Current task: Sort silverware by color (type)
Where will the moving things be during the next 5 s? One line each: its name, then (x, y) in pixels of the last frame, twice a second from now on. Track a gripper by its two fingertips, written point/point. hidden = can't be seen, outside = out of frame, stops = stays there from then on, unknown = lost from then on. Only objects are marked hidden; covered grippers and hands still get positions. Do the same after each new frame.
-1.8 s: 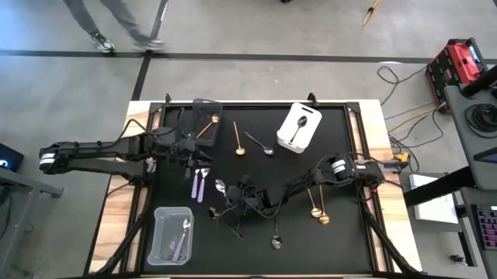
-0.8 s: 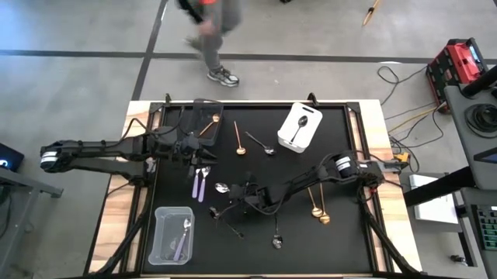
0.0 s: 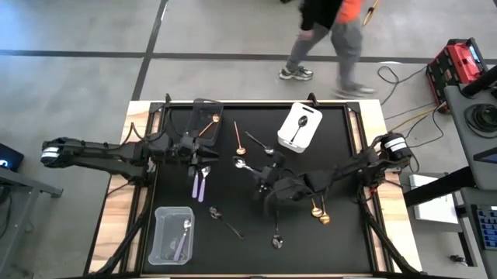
purple-handled spoon: (252, 170) (242, 170) (237, 165) (232, 160) (227, 156) (222, 154) (219, 154) (220, 157) (218, 173) (209, 208) (193, 230)
left gripper: (220, 155)/(218, 162) (221, 158)/(217, 165) (221, 153)/(220, 162) (220, 149)/(223, 159) (220, 146)/(224, 156) (220, 149)/(223, 154) (220, 150)/(222, 154) (221, 152)/(222, 156) (219, 166)/(218, 170) (211, 199)/(208, 203) (195, 226)/(192, 230)
right gripper: (252, 174)/(256, 170) (242, 174)/(245, 170) (236, 167)/(239, 164) (230, 161)/(233, 158) (226, 157)/(229, 154) (224, 158)/(229, 153) (224, 162)/(233, 153) (228, 170)/(241, 160) (232, 177)/(241, 165) (236, 180)/(241, 167) (236, 181)/(241, 168)

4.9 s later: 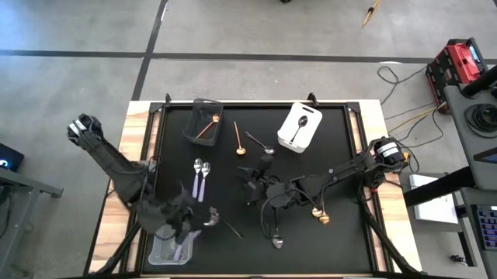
purple-handled spoon: (199, 230) (171, 230) (170, 231) (173, 232) (173, 231) (174, 230) (175, 230) (176, 232) stops
left gripper: (201, 226)/(197, 229) (172, 228)/(169, 231) (172, 229)/(169, 232) (176, 229)/(172, 232) (177, 228)/(173, 231) (177, 228)/(173, 231) (178, 228)/(174, 231) (179, 230)/(175, 233) (180, 232)/(174, 232) (182, 233)/(172, 230) (182, 232)/(171, 226)
right gripper: (236, 181)/(241, 167) (237, 183)/(241, 169) (237, 179)/(240, 165) (255, 164)/(258, 149) (261, 159)/(264, 144) (262, 156)/(267, 143) (263, 154)/(268, 142) stops

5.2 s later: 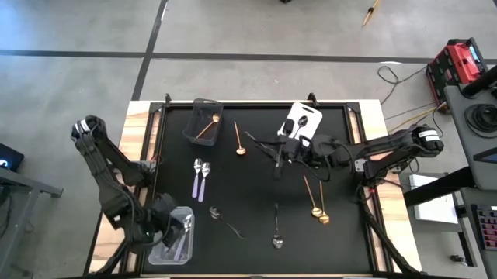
gold spoon: (312, 198) (312, 198) (312, 198) (312, 198) (312, 198) (312, 198) (312, 198) (312, 198) (312, 198) (306, 197) (289, 193)
left gripper: (182, 230)/(171, 224) (192, 209)/(183, 212) (199, 187)/(193, 198) (198, 160)/(196, 174) (198, 143)/(197, 158) (203, 146)/(201, 161) (204, 146)/(202, 161) (204, 146)/(202, 161) (204, 146)/(202, 161) (207, 148)/(205, 163) (222, 155)/(219, 170)
right gripper: (259, 151)/(262, 140) (264, 159)/(267, 147) (271, 167)/(274, 155) (283, 178)/(286, 167) (296, 187)/(302, 177) (303, 189)/(314, 183) (303, 191)/(314, 186) (304, 192)/(313, 188) (306, 193)/(311, 191) (301, 193)/(305, 190) (286, 191)/(290, 188)

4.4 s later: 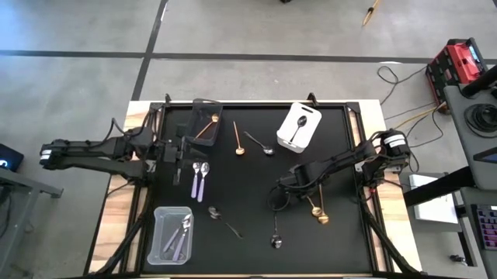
gold spoon: (309, 198) (292, 193) (276, 189) (262, 186) (261, 184) (253, 172) (245, 161) (231, 144) (218, 136) (221, 133) (223, 132)
left gripper: (204, 146)/(202, 161) (219, 153)/(216, 168) (234, 160)/(230, 175) (248, 167)/(243, 181) (253, 171)/(248, 180) (242, 164)/(239, 171) (231, 156)/(230, 161) (212, 144)/(213, 148) (196, 139)/(197, 143) (200, 137)/(202, 141) (203, 136)/(205, 140)
right gripper: (304, 193)/(308, 191) (289, 191)/(293, 188) (274, 189)/(277, 186) (262, 188)/(265, 184) (261, 186)/(264, 182) (259, 178)/(261, 170) (257, 170)/(259, 157) (256, 170)/(259, 154) (237, 165)/(240, 155) (232, 150)/(239, 138) (222, 143)/(230, 132)

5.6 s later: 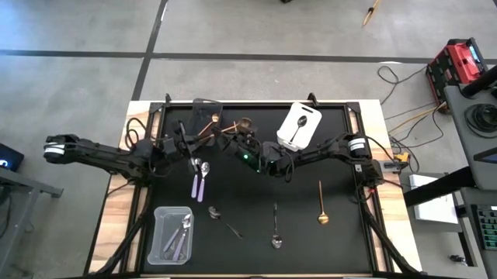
gold spoon: (226, 129) (225, 131) (229, 137) (232, 144) (232, 153) (231, 155) (226, 154) (217, 153) (217, 152) (212, 154) (213, 154)
left gripper: (207, 135)/(208, 139) (209, 134)/(213, 144) (211, 138)/(214, 153) (218, 142)/(220, 158) (233, 145)/(233, 160) (235, 150)/(234, 157) (229, 151)/(229, 156) (220, 150)/(220, 155) (219, 150)/(219, 154) (212, 151)/(212, 156) (212, 149)/(212, 158)
right gripper: (214, 135)/(218, 130) (216, 136)/(219, 132) (222, 140)/(224, 136) (228, 147)/(230, 143) (230, 156)/(231, 152) (230, 157)/(231, 153) (229, 160)/(232, 149) (228, 162)/(231, 148) (228, 162)/(231, 148) (225, 164)/(228, 150) (222, 162)/(223, 151)

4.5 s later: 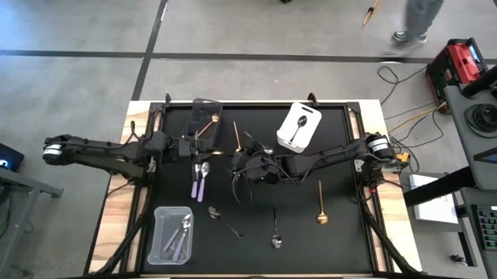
gold spoon: (212, 154) (213, 154) (214, 154) (212, 146) (208, 128) (200, 114) (198, 112) (200, 117) (203, 123) stops
left gripper: (212, 151)/(212, 156) (212, 149)/(212, 158) (211, 147)/(211, 159) (204, 142)/(204, 157) (185, 134)/(185, 150) (172, 130)/(172, 146) stops
right gripper: (225, 164)/(228, 150) (222, 162)/(223, 151) (218, 159)/(219, 152) (213, 149)/(214, 145) (206, 129)/(208, 125) (196, 114)/(199, 111) (194, 111)/(197, 108) (197, 119)/(200, 115) (200, 126)/(203, 122) stops

